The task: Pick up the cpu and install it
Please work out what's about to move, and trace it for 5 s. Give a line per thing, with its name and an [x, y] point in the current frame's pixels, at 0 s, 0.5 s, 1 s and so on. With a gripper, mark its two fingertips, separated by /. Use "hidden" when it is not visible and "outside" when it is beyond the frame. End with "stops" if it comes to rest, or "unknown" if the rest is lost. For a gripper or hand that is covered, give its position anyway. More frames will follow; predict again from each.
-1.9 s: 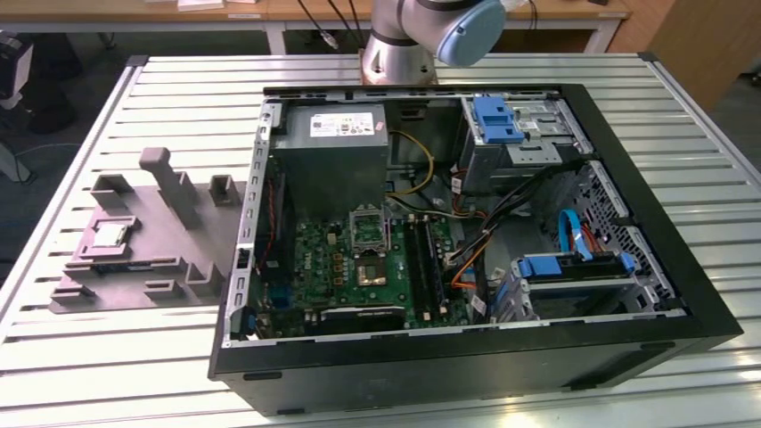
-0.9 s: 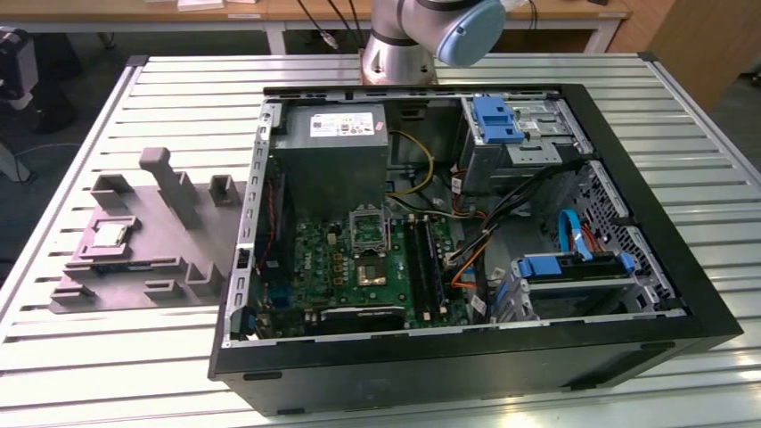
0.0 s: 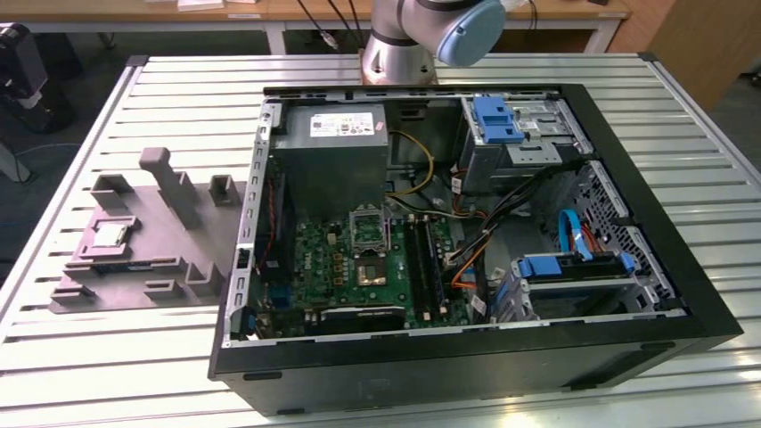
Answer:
gripper: [47, 133]/[5, 133] [48, 134]/[6, 135] [50, 136]/[8, 137] [50, 136]/[8, 136] [52, 137]/[10, 138] [53, 139]/[11, 140] [55, 142]/[14, 143] [58, 145]/[17, 146] [59, 146]/[18, 147] [62, 150]/[21, 151] [63, 151]/[22, 152]

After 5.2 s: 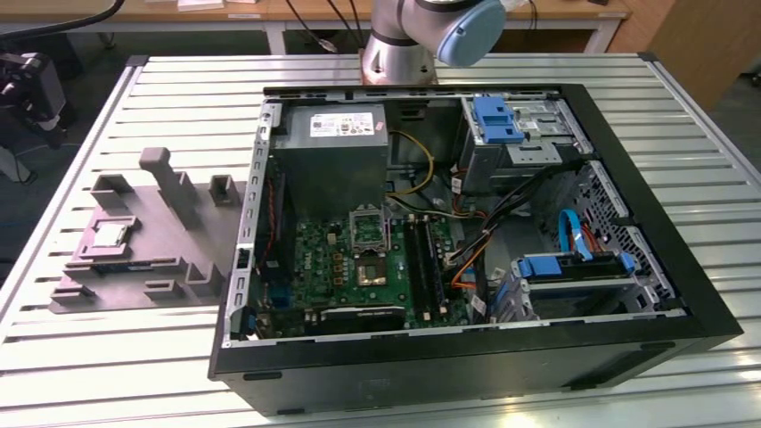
gripper: [64, 152]/[23, 153] [65, 153]/[24, 154] [66, 154]/[25, 155] [66, 155]/[26, 156] [67, 155]/[26, 156] [67, 155]/[26, 156] [68, 159]/[29, 160] [72, 165]/[32, 167] [77, 171]/[37, 172] [81, 177]/[42, 179] [85, 183]/[47, 185]

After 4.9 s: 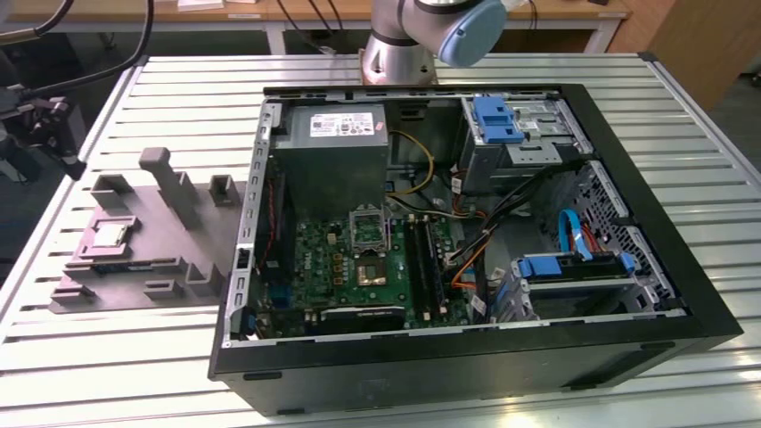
gripper: [84, 182]/[46, 184] [85, 184]/[47, 185] [85, 184]/[47, 185] [85, 184]/[48, 185] [88, 183]/[44, 185] [89, 184]/[45, 186] [93, 186]/[43, 188] [96, 191]/[47, 193] [100, 197]/[52, 199] [104, 202]/[56, 204] [105, 207]/[65, 209]

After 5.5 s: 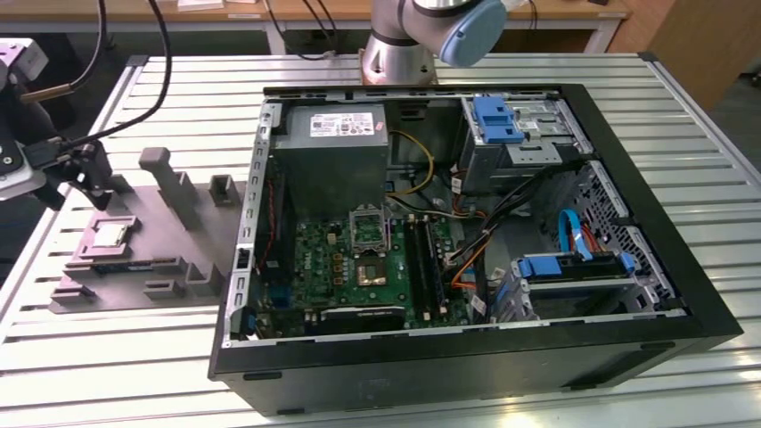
gripper: [109, 212]/[69, 213] [112, 216]/[73, 218] [116, 220]/[77, 222] [119, 223]/[80, 225] [119, 223]/[81, 225] [119, 223]/[81, 225] [120, 224]/[82, 226] [122, 227]/[84, 228] [124, 229]/[87, 230] stops

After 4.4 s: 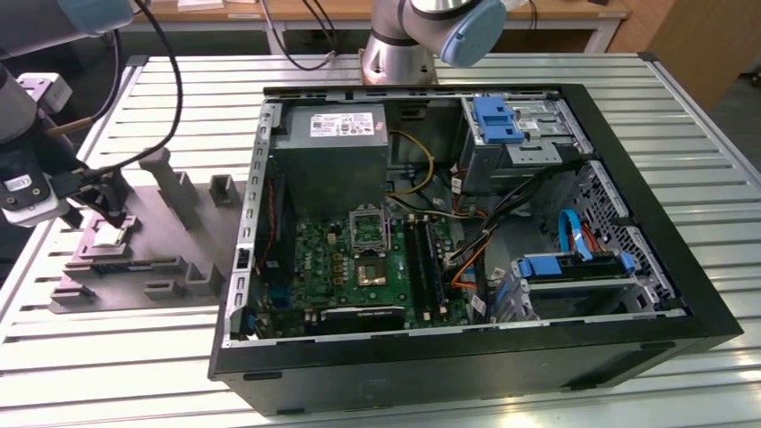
gripper: [125, 230]/[88, 231] [126, 231]/[89, 232] [127, 232]/[90, 233] [129, 235]/[93, 236] [131, 238]/[95, 239] stops

